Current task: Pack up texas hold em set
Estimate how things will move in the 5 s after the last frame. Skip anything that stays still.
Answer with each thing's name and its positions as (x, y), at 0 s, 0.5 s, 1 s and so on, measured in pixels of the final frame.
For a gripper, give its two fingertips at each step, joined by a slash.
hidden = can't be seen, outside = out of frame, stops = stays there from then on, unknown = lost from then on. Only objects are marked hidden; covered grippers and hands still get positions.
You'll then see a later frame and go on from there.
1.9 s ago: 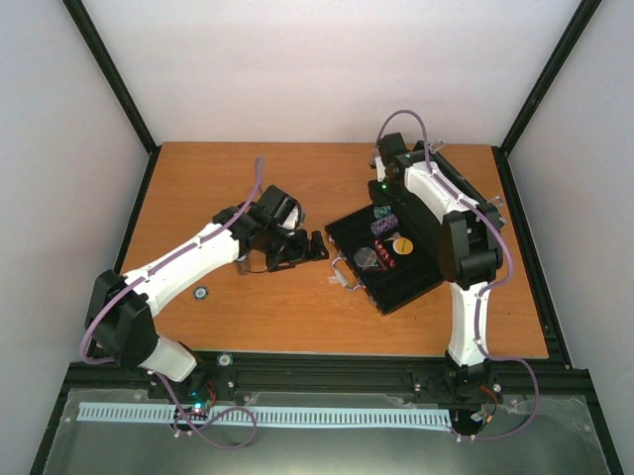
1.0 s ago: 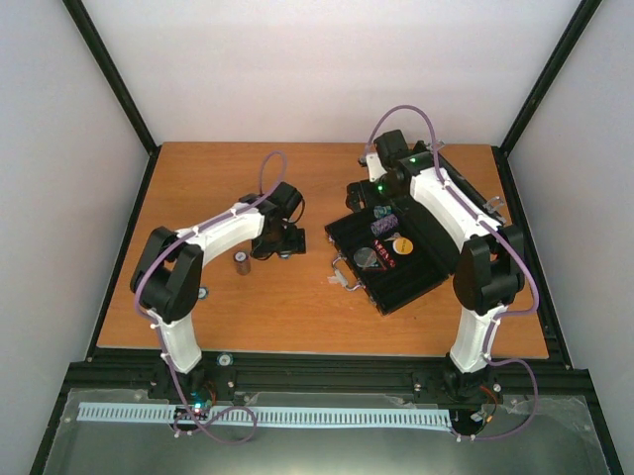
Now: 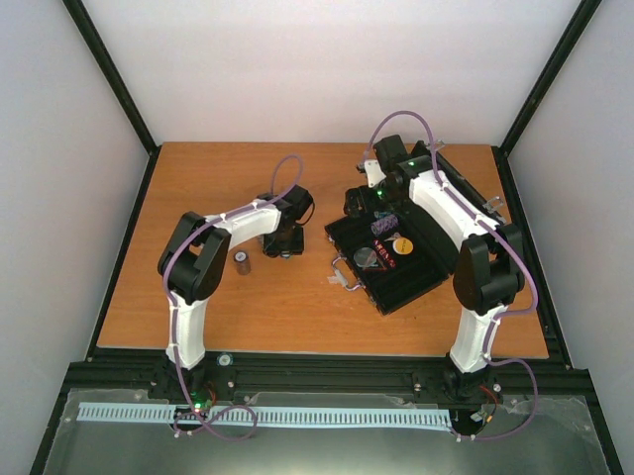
blue and white poker chip: (284, 253) (285, 254) (285, 254) (285, 254) (285, 254) (286, 253) (287, 251) (287, 250) (324, 267) (323, 268) hidden
robot's left gripper: (278, 252)/(293, 252) (277, 254)/(289, 253) (269, 252)/(294, 250) (271, 259)/(296, 258) (280, 259)/(295, 257) (278, 259)/(296, 258) (276, 253)/(304, 253) (278, 250)/(296, 250) (283, 252)/(290, 253) (273, 256)/(305, 257) (294, 262)/(323, 278)
robot's right gripper: (345, 211)/(376, 206) (345, 211)/(376, 206) (346, 212)/(377, 206) (347, 218)/(378, 213) (348, 221)/(378, 216) (348, 221)/(379, 216) (348, 222)/(379, 216) (348, 223)/(379, 217) (348, 223)/(379, 217) (348, 222)/(379, 217) (355, 218)/(386, 215)

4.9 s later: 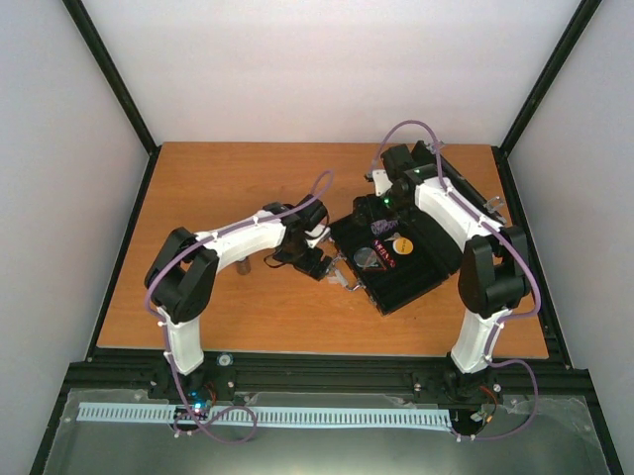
robot's left gripper: (294, 262)/(324, 276) (310, 253)/(332, 271) (317, 263)/(334, 281) (319, 266)/(332, 280) (320, 268)/(329, 277) (313, 263)/(323, 274) (310, 245)/(322, 255) (306, 244)/(323, 256) (307, 257)/(325, 269) (307, 256)/(327, 271) (311, 259)/(322, 268)

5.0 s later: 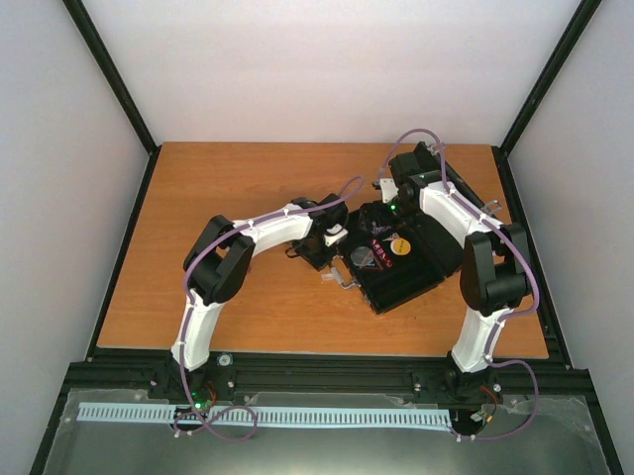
robot's left gripper: (312, 259)/(322, 267) (309, 255)/(318, 262) (305, 244)/(323, 257) (305, 250)/(328, 268) (305, 249)/(325, 266) (307, 254)/(324, 267) (308, 256)/(320, 265) (307, 257)/(312, 260) (294, 237)/(314, 249) (256, 229)/(293, 240) (229, 232)/(271, 237)
robot's right gripper: (359, 226)/(390, 224) (360, 226)/(390, 224) (359, 226)/(389, 224) (359, 226)/(389, 224) (358, 227)/(388, 225) (358, 228)/(388, 226) (358, 228)/(388, 226) (358, 228)/(388, 226) (352, 230)/(383, 226) (306, 249)/(336, 238) (300, 266)/(327, 256)

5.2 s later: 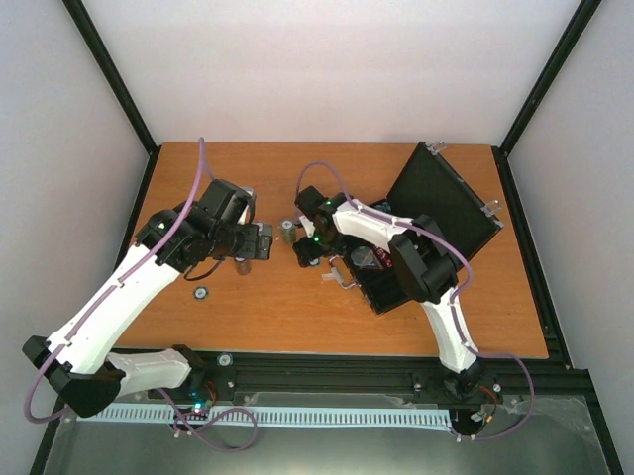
blue and white poker chip: (313, 260) (313, 260) hidden hidden hidden (325, 245) (323, 251) (321, 259) (316, 268) stops
robot's right gripper: (301, 265)/(325, 254) (302, 264)/(322, 253) (307, 265)/(322, 256) (310, 263)/(321, 257) (315, 262)/(323, 257) (301, 254)/(323, 239) (303, 256)/(325, 243) (298, 264)/(319, 254) (289, 284)/(309, 274) (290, 274)/(318, 257) (298, 281)/(324, 264)

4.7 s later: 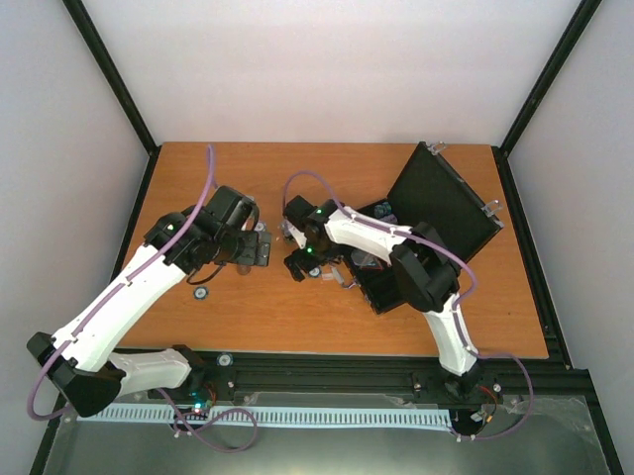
robot's right gripper: (295, 279)/(322, 261) (304, 279)/(321, 267) (313, 277)/(321, 272) (308, 282)/(328, 268) (303, 277)/(322, 264) (310, 274)/(319, 267) (309, 273)/(318, 266) (301, 267)/(322, 252) (306, 270)/(328, 254) (315, 269)/(325, 262) (314, 268)/(321, 264)

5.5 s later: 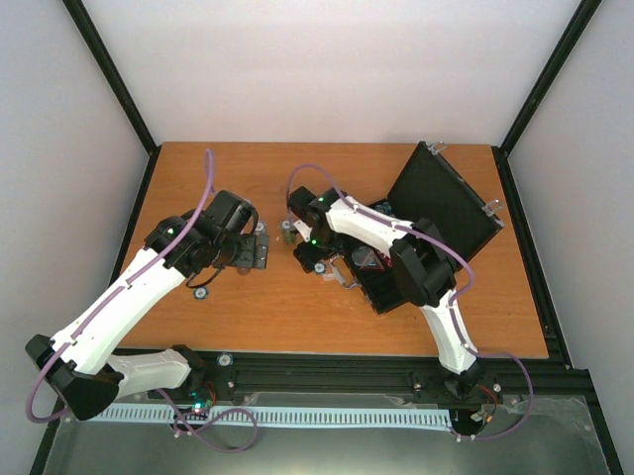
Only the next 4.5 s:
robot's right gripper: (306, 271)/(327, 257) (308, 283)/(327, 268) (307, 277)/(324, 263) (311, 273)/(320, 266) (308, 267)/(318, 260) (310, 249)/(321, 241) (351, 213)/(363, 208) (360, 206)/(371, 201) (363, 210)/(374, 205) (366, 213)/(376, 207)

